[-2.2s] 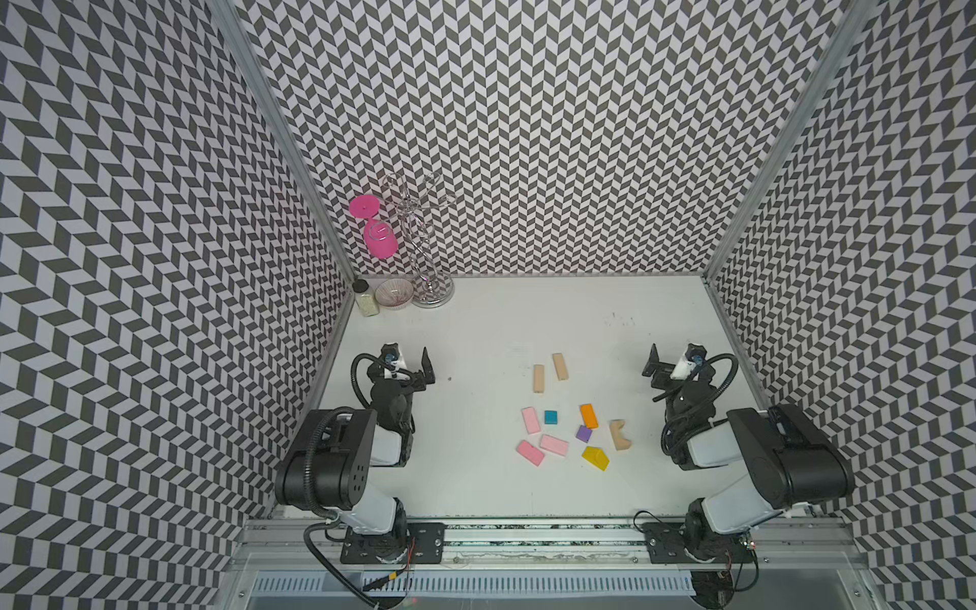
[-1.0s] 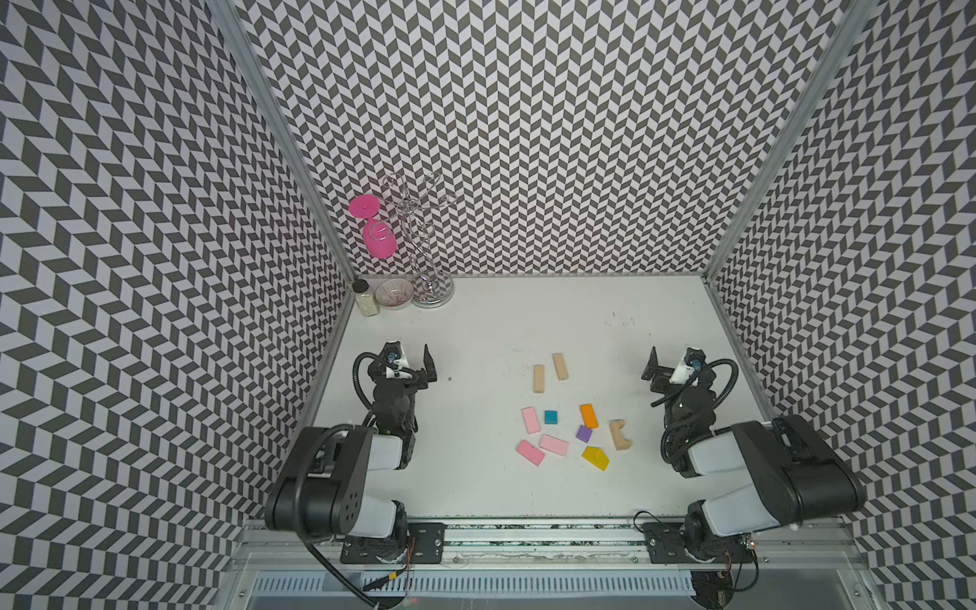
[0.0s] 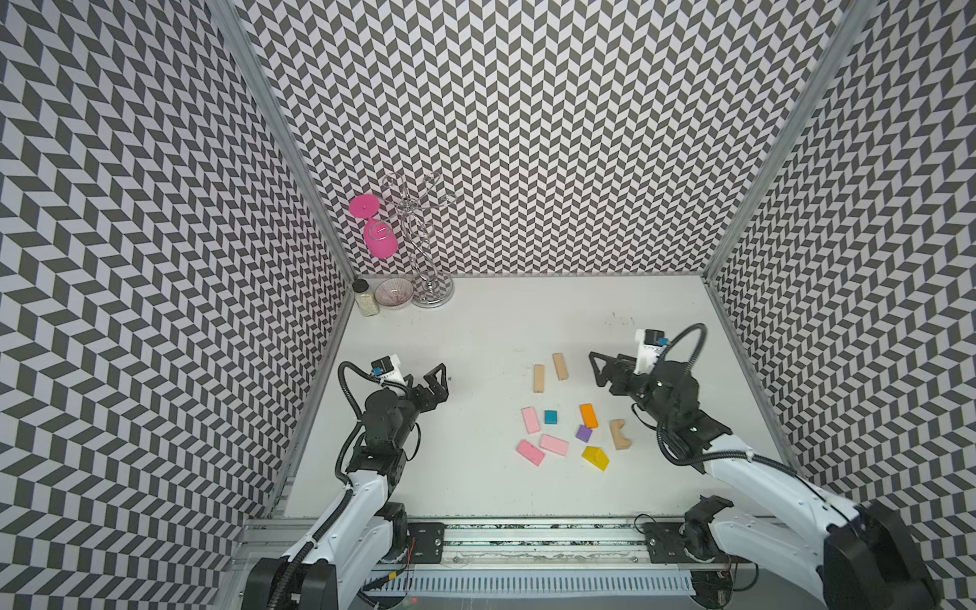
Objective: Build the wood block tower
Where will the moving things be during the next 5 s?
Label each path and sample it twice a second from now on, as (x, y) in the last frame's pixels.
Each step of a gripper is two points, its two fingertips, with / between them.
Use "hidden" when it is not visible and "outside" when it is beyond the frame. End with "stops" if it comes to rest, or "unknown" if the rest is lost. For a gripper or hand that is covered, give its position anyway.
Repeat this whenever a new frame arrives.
left gripper: (415, 375)/(444, 363) (419, 379)/(441, 366) (421, 381)/(439, 368) (421, 381)/(439, 368) (421, 381)/(439, 368) (421, 381)/(439, 368) (421, 381)/(439, 368) (421, 381)/(441, 368) (427, 379)/(446, 366) (464, 368)/(478, 362) (521, 357)/(526, 364)
right gripper: (598, 384)/(590, 354) (556, 382)/(563, 370) (530, 377)/(545, 376) (527, 367)/(543, 365) (533, 367)/(549, 365) (541, 370)/(557, 368) (549, 373)/(564, 370) (546, 365)/(562, 362) (542, 358)/(558, 355) (551, 349)/(564, 345) (569, 348)/(573, 342)

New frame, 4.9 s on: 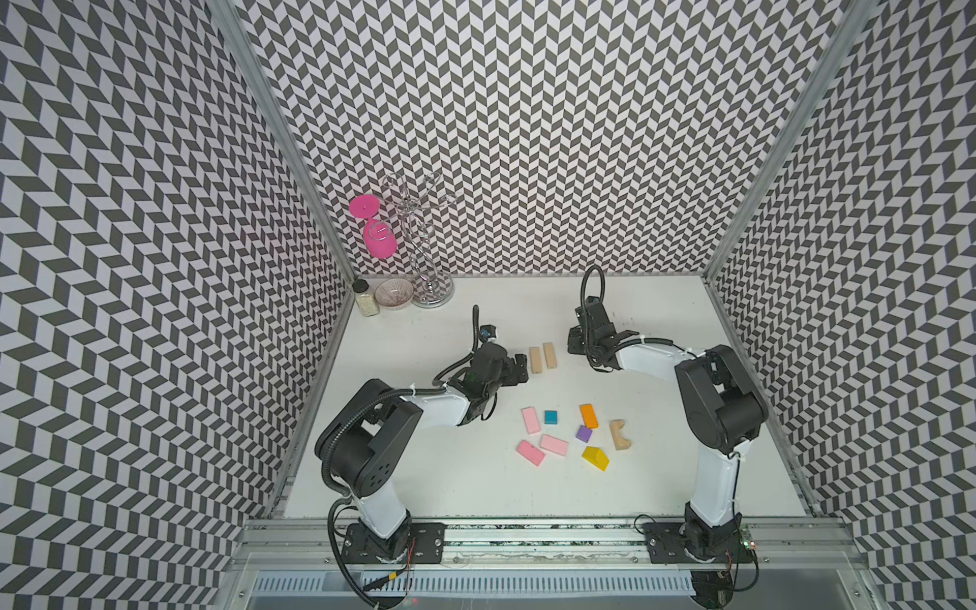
right gripper: (570, 346)/(575, 340) (563, 354)/(566, 348) (551, 360)/(554, 354) (550, 364)/(553, 358) (551, 357)/(554, 350) (552, 341)/(555, 336) (544, 345)/(548, 340) (540, 347)/(544, 342) (547, 347)/(551, 341) (558, 364)/(561, 358) (553, 368)/(554, 362)

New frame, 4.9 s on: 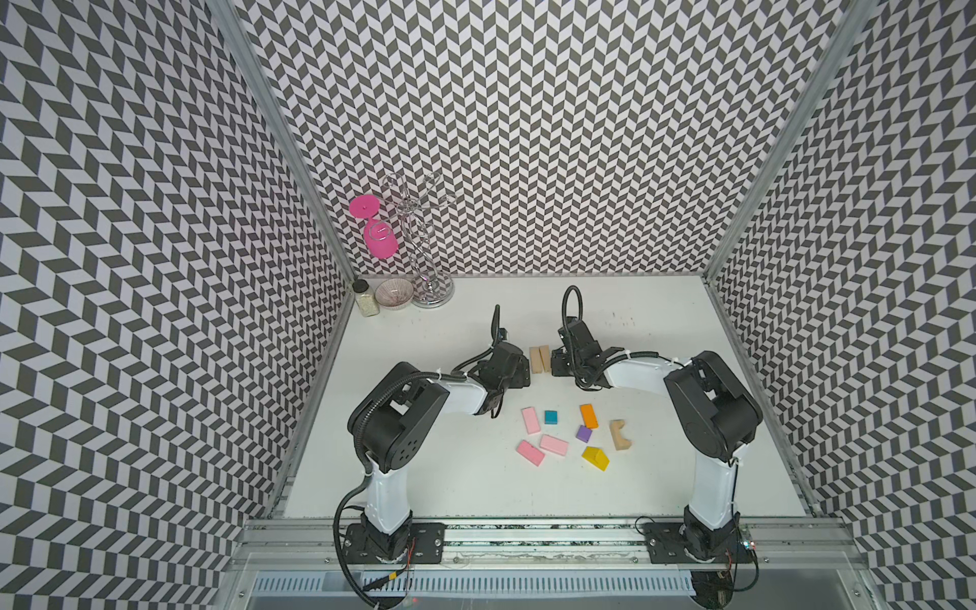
left gripper: (525, 361)/(528, 368) (528, 360)/(531, 366) (528, 360)/(531, 366) (518, 371)/(523, 375) (522, 371)/(526, 376) (525, 372)/(529, 376) (528, 372)/(532, 377) (510, 371)/(517, 370) (431, 373)/(457, 368) (412, 374)/(442, 369) (412, 374)/(442, 369)
right gripper: (554, 368)/(555, 361) (549, 369)/(551, 363) (547, 369)/(549, 363) (552, 363)/(555, 357) (549, 358)/(552, 353) (546, 354)/(549, 349) (543, 349)/(546, 345) (559, 348)/(560, 340) (542, 409)/(540, 392) (529, 430)/(534, 412) (532, 429)/(539, 412)

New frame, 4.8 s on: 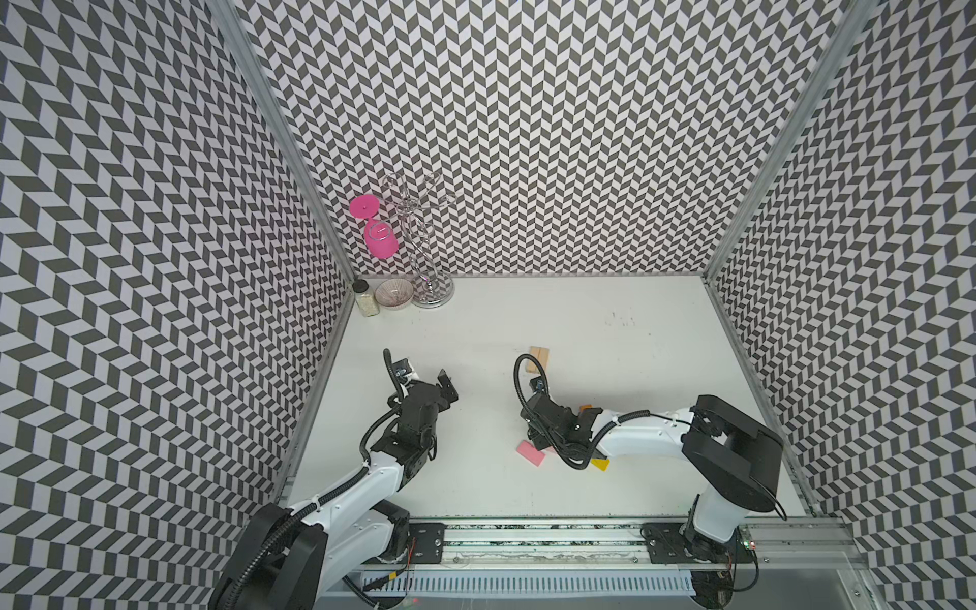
right gripper: (528, 432)/(534, 413) (538, 425)/(547, 410) (532, 423)/(545, 412) (527, 420)/(542, 413) (525, 412)/(539, 405) (528, 372)/(535, 360) (530, 361)/(534, 347) stops

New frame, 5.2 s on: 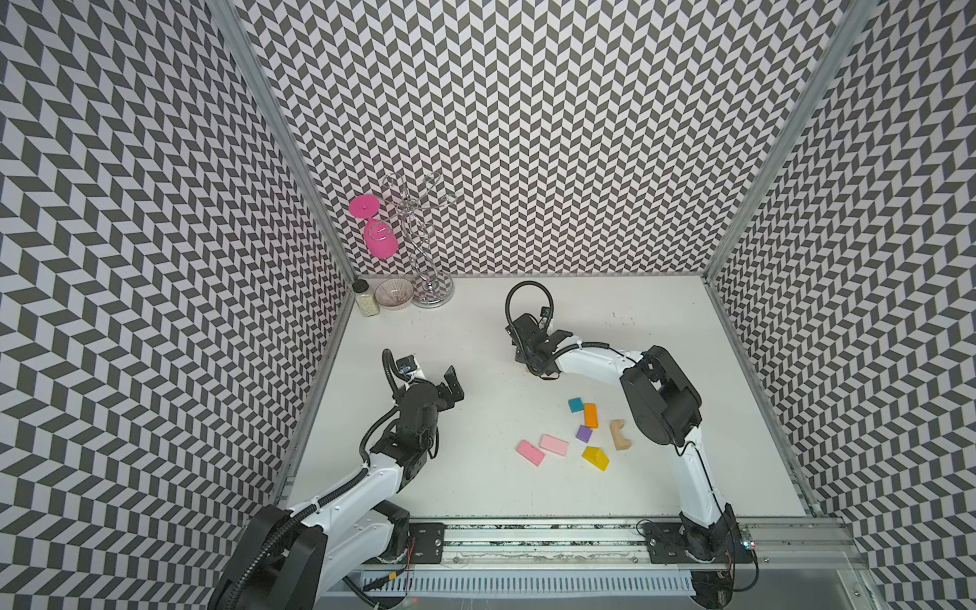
right gripper: (528, 361)/(532, 343) (523, 363)/(528, 343) (537, 444)/(540, 422) (540, 456)/(547, 435) (541, 456)/(549, 435) (543, 456)/(551, 439) (541, 456)/(549, 439) (526, 419)/(532, 403) (517, 381)/(522, 365) (521, 368)/(526, 353) (526, 366)/(529, 352)

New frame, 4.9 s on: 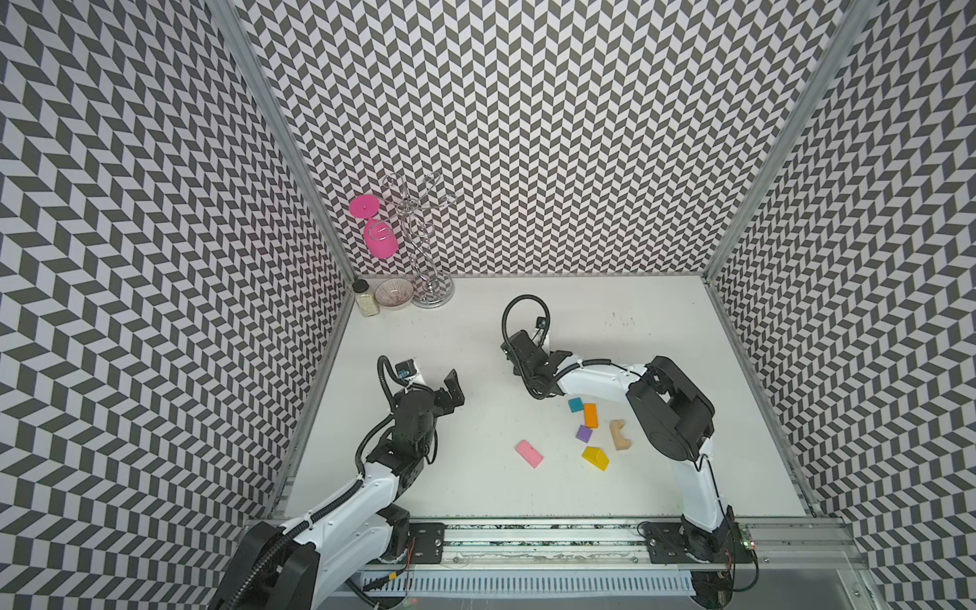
left gripper: (419, 372)/(454, 369) (419, 372)/(454, 369) (419, 372)/(454, 369) (427, 373)/(461, 369) (476, 387)/(499, 380) (509, 382)/(522, 377) (515, 378)/(524, 376) stops
right gripper: (526, 366)/(529, 352) (527, 367)/(530, 352) (528, 368)/(531, 350) (526, 368)/(529, 348) (571, 363)/(576, 343) (575, 358)/(579, 339) (563, 356)/(566, 341) (553, 352)/(556, 340) (549, 343)/(552, 332) stops

